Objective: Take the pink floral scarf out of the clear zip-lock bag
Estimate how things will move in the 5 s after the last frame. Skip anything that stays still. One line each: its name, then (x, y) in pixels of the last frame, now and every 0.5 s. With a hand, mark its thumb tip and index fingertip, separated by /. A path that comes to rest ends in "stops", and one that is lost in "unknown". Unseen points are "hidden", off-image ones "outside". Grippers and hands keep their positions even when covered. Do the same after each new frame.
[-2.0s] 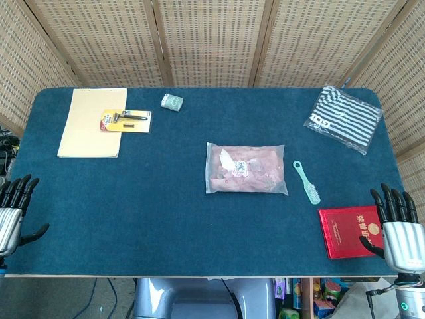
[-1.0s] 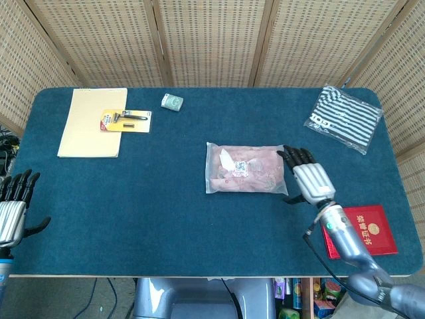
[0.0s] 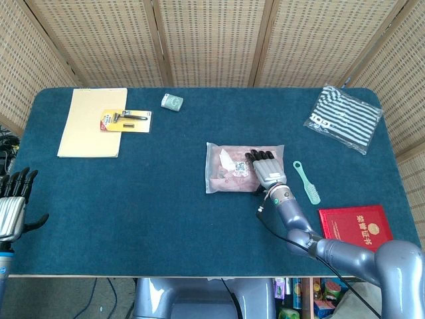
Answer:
pink floral scarf: (246, 169) (243, 173) (222, 182) (189, 194) (178, 195) (180, 191) (178, 192) (179, 193) (181, 193) (187, 186) (191, 181)
clear zip-lock bag: (246, 169) (246, 173) (225, 182) (192, 194) (181, 195) (183, 192) (181, 193) (181, 193) (183, 193) (188, 186) (193, 181)
left robot hand: (48, 214)/(37, 171) (50, 215)/(39, 171) (65, 207)/(60, 166) (103, 197)/(106, 166) (131, 200)/(136, 178) (138, 204)/(144, 180) (146, 206)/(153, 179) (150, 201)/(157, 179) (157, 195)/(163, 178) (164, 192)/(169, 173) (167, 183)/(172, 165)
right robot hand: (254, 193)/(246, 154) (252, 189)/(249, 164) (234, 194)/(226, 172) (205, 206)/(194, 183) (193, 207)/(182, 184) (194, 205)/(184, 181) (192, 206)/(181, 181) (192, 206)/(181, 181) (193, 206)/(182, 181) (211, 198)/(195, 158) (218, 197)/(233, 191)

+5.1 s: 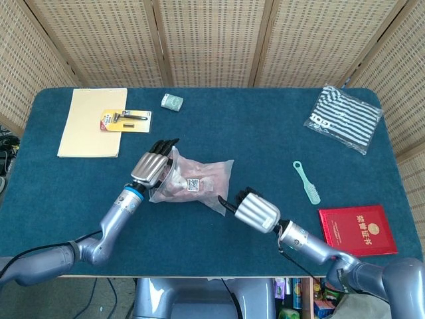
pink floral scarf: (192, 181) (197, 182) (195, 182) (193, 182) (191, 181) (191, 181) (191, 181) (191, 181) (190, 181) (189, 179) (167, 163)
clear zip-lock bag: (194, 181) (198, 182) (197, 182) (195, 181) (193, 180) (192, 180) (193, 181) (192, 181) (191, 181) (192, 179) (208, 170)
left robot hand: (167, 182)/(172, 164) (174, 182)/(178, 165) (171, 181)/(176, 164) (169, 181)/(174, 164) (167, 181)/(172, 163) (167, 182)/(171, 164) (167, 182)/(171, 165) (166, 183)/(171, 165) (165, 182)/(170, 164) (162, 178)/(166, 160) (136, 155)/(136, 143)
right robot hand: (218, 197)/(238, 195) (202, 219)/(217, 211) (201, 211)/(214, 203) (198, 208)/(209, 200) (197, 206)/(205, 198) (199, 206)/(204, 198) (199, 206)/(203, 198) (198, 206)/(202, 198) (199, 206)/(202, 198) (204, 205)/(207, 197) (238, 195)/(243, 186)

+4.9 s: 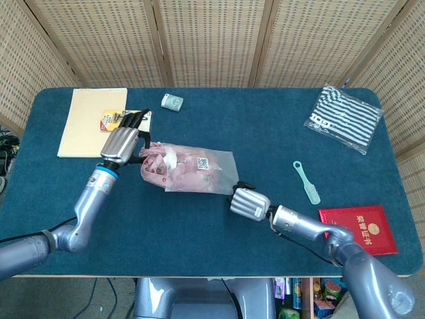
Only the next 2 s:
pink floral scarf: (181, 168) (82, 130) (70, 153) (80, 157) (82, 159)
clear zip-lock bag: (201, 170) (257, 172) (262, 172) stops
left robot hand: (146, 159)/(147, 147) (69, 128)/(64, 118) (73, 144)/(66, 126) (68, 172)/(53, 120) (58, 212)/(41, 163)
right robot hand: (230, 197)/(234, 187) (290, 185)/(298, 176) (297, 186)/(300, 173) (306, 203)/(294, 171) (315, 228)/(313, 185)

